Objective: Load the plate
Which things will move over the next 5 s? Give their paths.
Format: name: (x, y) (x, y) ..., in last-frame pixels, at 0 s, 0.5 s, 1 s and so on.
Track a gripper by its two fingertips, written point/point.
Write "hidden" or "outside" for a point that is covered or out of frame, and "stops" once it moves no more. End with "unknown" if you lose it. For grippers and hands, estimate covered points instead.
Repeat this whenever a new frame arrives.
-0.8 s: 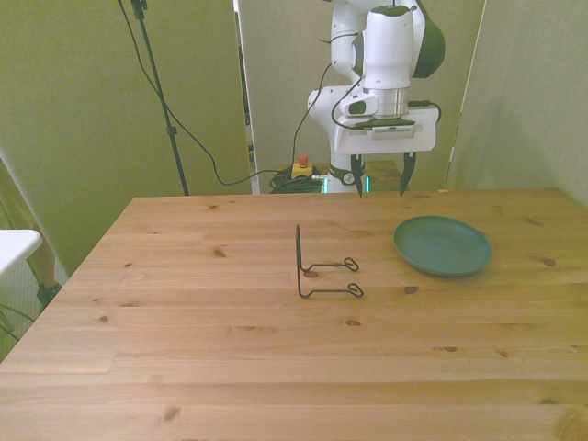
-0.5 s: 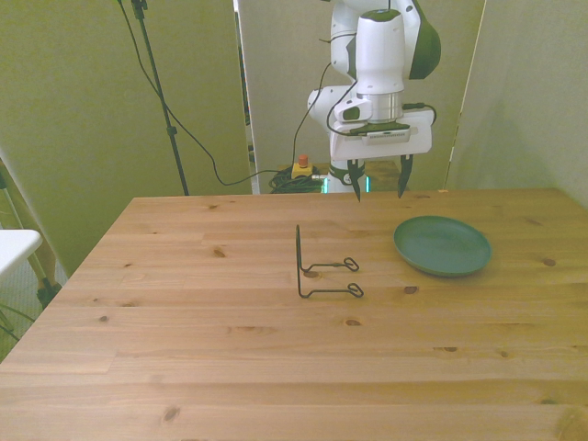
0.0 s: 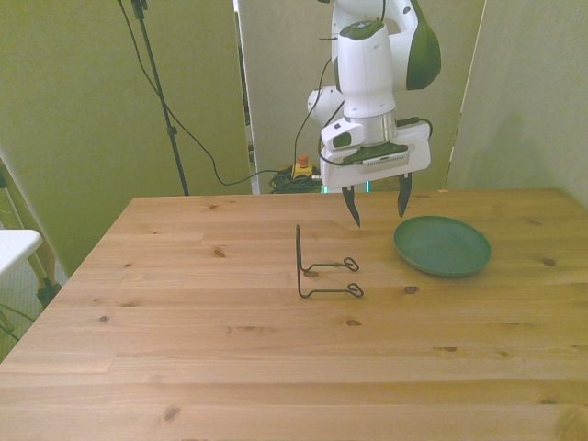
green plate: (442, 246) (442, 246) (442, 246) (442, 246) (442, 246) (442, 244) (435, 241) (385, 211) (332, 182) (303, 198) (307, 210)
robot gripper: (359, 227)/(401, 218) (371, 245)/(410, 230) (382, 259)/(419, 239) (392, 261)/(422, 243) (401, 258)/(417, 247) (403, 256)/(412, 250) (399, 249)/(402, 245) (347, 195)/(351, 192) (295, 145)/(300, 142) (275, 153)/(280, 152) (282, 161)/(288, 161)

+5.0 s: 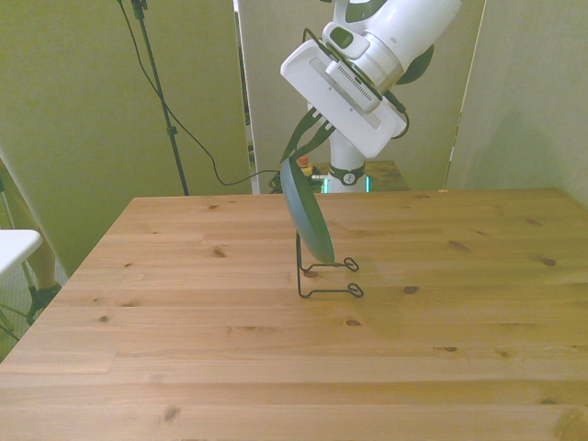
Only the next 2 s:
green plate: (307, 210) (306, 221) (307, 230) (310, 236) (315, 241)
robot gripper: (282, 161)/(288, 161) (285, 170)/(291, 170) (288, 179)/(294, 179) (292, 186)/(298, 186) (289, 179)/(300, 191)

